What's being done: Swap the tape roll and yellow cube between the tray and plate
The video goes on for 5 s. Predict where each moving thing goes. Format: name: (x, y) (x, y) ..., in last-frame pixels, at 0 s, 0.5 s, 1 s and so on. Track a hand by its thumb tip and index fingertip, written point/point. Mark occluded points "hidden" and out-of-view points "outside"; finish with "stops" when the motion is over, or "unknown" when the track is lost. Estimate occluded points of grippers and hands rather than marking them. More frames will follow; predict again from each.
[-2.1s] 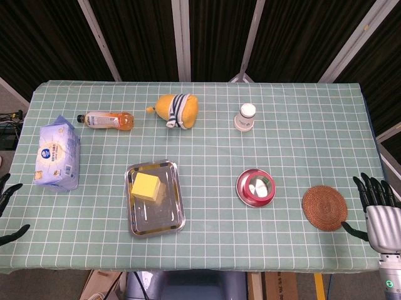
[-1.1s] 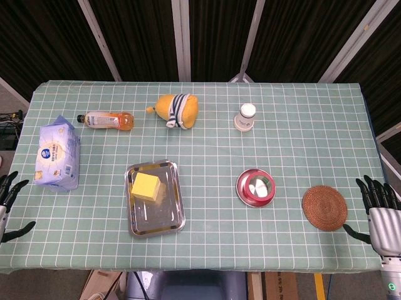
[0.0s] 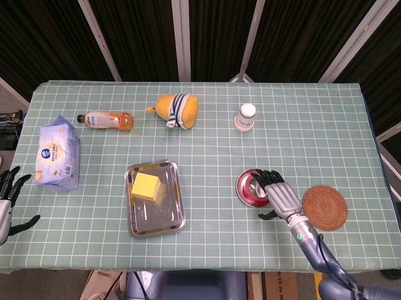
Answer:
red tape roll: (259, 187) (259, 187) (253, 186) (227, 175) (218, 176) stops
yellow cube: (146, 187) (146, 187) (146, 187) (146, 187) (146, 187) (146, 187) (146, 187) (146, 187) (153, 187) (181, 194) (214, 210)
left robot hand: (39, 216)/(30, 175) (36, 216)/(26, 175) (35, 217)/(24, 175) (34, 216)/(23, 175) (38, 214)/(28, 173) (60, 212)/(57, 171) (100, 208)/(108, 169) (133, 206)/(146, 169) (152, 201)/(165, 173) (181, 206)/(195, 182) (211, 225)/(231, 199)
right robot hand: (259, 216)/(252, 174) (255, 208)/(246, 170) (252, 202)/(243, 171) (224, 190)/(217, 159) (223, 191)/(215, 156) (271, 209)/(268, 164) (325, 235)/(335, 187) (333, 237)/(346, 190) (337, 234)/(353, 188) (340, 231)/(358, 186) (344, 230)/(365, 185)

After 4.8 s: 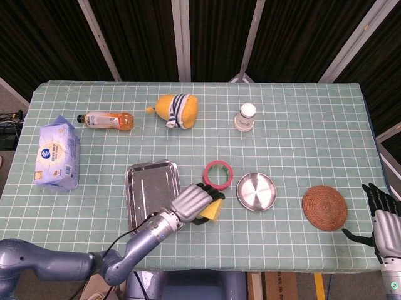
red tape roll: (218, 176) (218, 176) (218, 176) (218, 176) (218, 176) (210, 179) (167, 183) (145, 187) (150, 190) stops
yellow cube: (209, 207) (221, 215) stops
left robot hand: (207, 219)/(224, 197) (216, 233)/(241, 202) (214, 207)/(237, 172) (212, 193)/(230, 157) (218, 196)/(235, 163) (208, 196)/(224, 167) (166, 200)/(181, 170) (142, 204)/(157, 174) (146, 205)/(161, 173) (134, 203)/(145, 166) (103, 213)/(106, 175)
right robot hand: (343, 230)/(363, 185) (347, 229)/(367, 185) (347, 230)/(367, 186) (350, 229)/(372, 186) (351, 228)/(373, 186) (351, 228)/(375, 185) (351, 229)/(374, 186) (351, 229)/(374, 186) (351, 230)/(373, 186) (331, 233)/(345, 188) (269, 239)/(262, 196)

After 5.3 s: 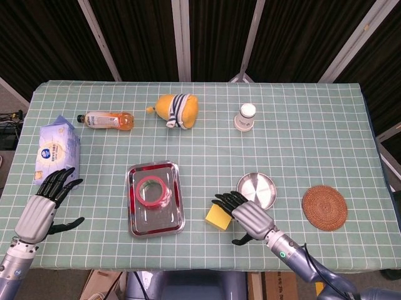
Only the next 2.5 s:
yellow cube: (221, 215) (221, 217) (226, 210) (247, 196) (259, 188) (259, 186)
left robot hand: (84, 219)/(82, 180) (78, 219)/(75, 180) (74, 219)/(70, 181) (73, 219)/(69, 181) (72, 217)/(68, 180) (71, 216)/(66, 179)
right robot hand: (232, 242)/(212, 201) (225, 237)/(207, 203) (228, 226)/(214, 197) (249, 211)/(238, 182) (264, 204)/(254, 169) (269, 202)/(258, 161)

